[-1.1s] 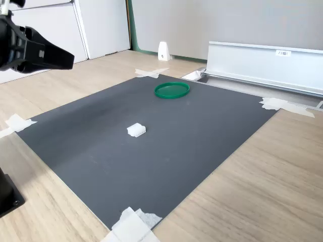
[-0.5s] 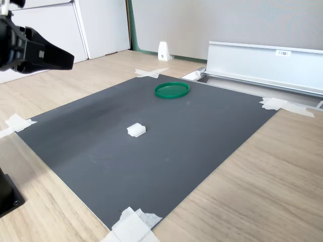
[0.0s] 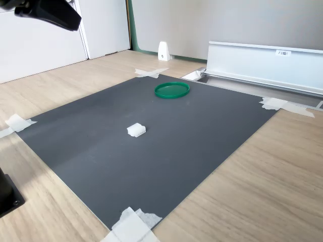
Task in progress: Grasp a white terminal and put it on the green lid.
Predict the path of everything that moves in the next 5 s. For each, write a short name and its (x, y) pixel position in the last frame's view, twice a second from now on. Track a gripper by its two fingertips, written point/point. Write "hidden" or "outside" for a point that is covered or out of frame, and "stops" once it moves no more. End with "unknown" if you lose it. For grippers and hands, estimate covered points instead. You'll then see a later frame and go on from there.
white terminal block: (136, 130) (136, 130) (136, 130) (136, 130) (136, 130) (136, 130) (136, 130) (136, 130) (137, 129) (157, 80) (169, 66)
gripper: (76, 23)/(76, 23) (84, 52)/(85, 52) (89, 54)/(128, 50) (91, 59)/(140, 46) (107, 102)/(147, 82) (116, 115)/(149, 99) (117, 133)/(148, 115) (123, 137)/(152, 119) (132, 133)/(145, 126) (151, 87)/(165, 79) (165, 65)/(177, 60)

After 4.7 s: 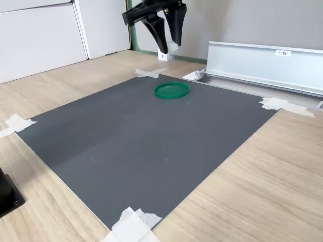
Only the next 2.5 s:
white terminal block: (170, 47) (169, 79) (169, 85) (169, 89) stops
gripper: (164, 51)/(177, 44) (164, 80)/(175, 75) (162, 89)/(177, 83) (154, 18)/(185, 1) outside (71, 6)/(71, 6)

